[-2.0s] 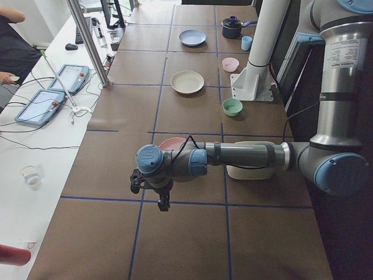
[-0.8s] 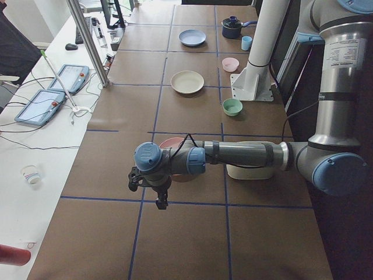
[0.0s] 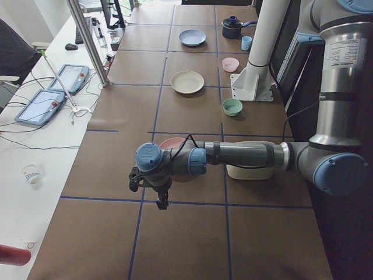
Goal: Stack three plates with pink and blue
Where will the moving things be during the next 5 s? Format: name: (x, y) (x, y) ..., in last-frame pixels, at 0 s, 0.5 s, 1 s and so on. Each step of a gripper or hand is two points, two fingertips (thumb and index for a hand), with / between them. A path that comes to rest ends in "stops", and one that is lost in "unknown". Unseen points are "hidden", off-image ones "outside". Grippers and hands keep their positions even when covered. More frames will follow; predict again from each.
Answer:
pink plate: (177, 155) (177, 155) (177, 155) (177, 155) (177, 155) (177, 155) (173, 142) (166, 124) (159, 106) (169, 95) (180, 85)
robot's left gripper: (167, 205)/(169, 184) (166, 200)/(167, 180) (175, 185)/(175, 168) (179, 186)/(178, 169) (180, 184)/(180, 168) (180, 178)/(180, 170) (182, 172)/(182, 171) (171, 156)/(171, 156) (162, 120)/(162, 119) (178, 92)/(178, 92) (190, 87)/(190, 86)
robot's right gripper: (187, 4)/outside (186, 4)/outside (186, 4)/outside (185, 4)/outside (185, 4)/outside (185, 4)/outside (184, 3)/outside (183, 5)/(183, 1) (180, 10)/(180, 6) (178, 16)/(179, 12) (178, 17)/(179, 14)

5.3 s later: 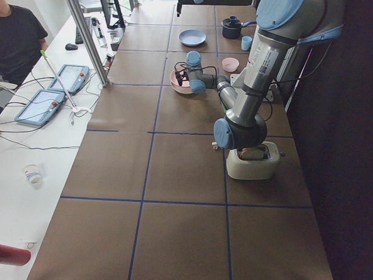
blue plate: (192, 37) (192, 37) (192, 37) (192, 37) (192, 37) (192, 36) (190, 34) (189, 33) (186, 34) (182, 40) (178, 46)
person's hand: outside outside outside (14, 90)/(14, 94) (14, 92)/(13, 96) (19, 87)/(18, 90) (27, 74)/(28, 77) (35, 61)/(38, 64) (39, 54)/(43, 56) stops
robot's left gripper: (192, 87)/(192, 86) (193, 88)/(192, 86) (193, 89)/(188, 77) (189, 85)/(184, 72) (187, 83)/(182, 71) (186, 84)/(182, 72) (186, 85)/(182, 72) (186, 85)/(182, 72) (184, 92)/(180, 79) (173, 111)/(173, 98) (159, 134)/(162, 120)
robot's right gripper: (178, 17)/(179, 14) (178, 17)/(180, 14) (179, 20)/(180, 17) (184, 26)/(185, 22) (189, 30)/(190, 26) (190, 31)/(191, 27) (190, 32)/(191, 30) (191, 30)/(191, 30) (188, 22)/(188, 22) (181, 19)/(181, 19) (177, 32)/(177, 32)

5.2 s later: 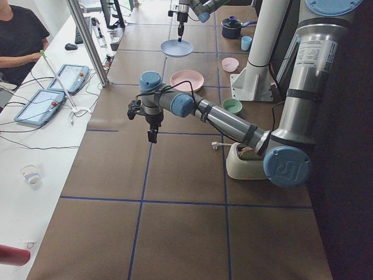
blue plate: (177, 48) (181, 58) (185, 68) (188, 75) (187, 77) stops
robot's left gripper: (156, 141)/(160, 126) (149, 155)/(154, 138) (146, 164)/(152, 147) (147, 167)/(153, 150) (148, 169)/(154, 151) (150, 180)/(156, 161) (151, 202)/(158, 181) (157, 212)/(163, 190) (161, 215)/(166, 194) (161, 219)/(166, 196) (162, 219)/(166, 197)
robot's right gripper: (179, 40)/(179, 40) (186, 58)/(186, 58) (189, 64)/(190, 63) (190, 65)/(190, 64) (189, 65)/(190, 62) (181, 54)/(182, 50) (179, 32)/(177, 27) (185, 17)/(182, 13) (183, 11)/(182, 7) (185, 9)/(185, 5) (188, 7)/(188, 3)

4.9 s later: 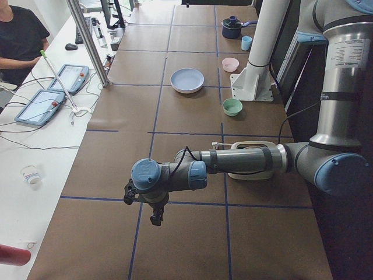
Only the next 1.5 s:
robot's left gripper: (162, 219)/(166, 197) (160, 215)/(164, 193) (158, 211)/(162, 189) (157, 211)/(162, 189)

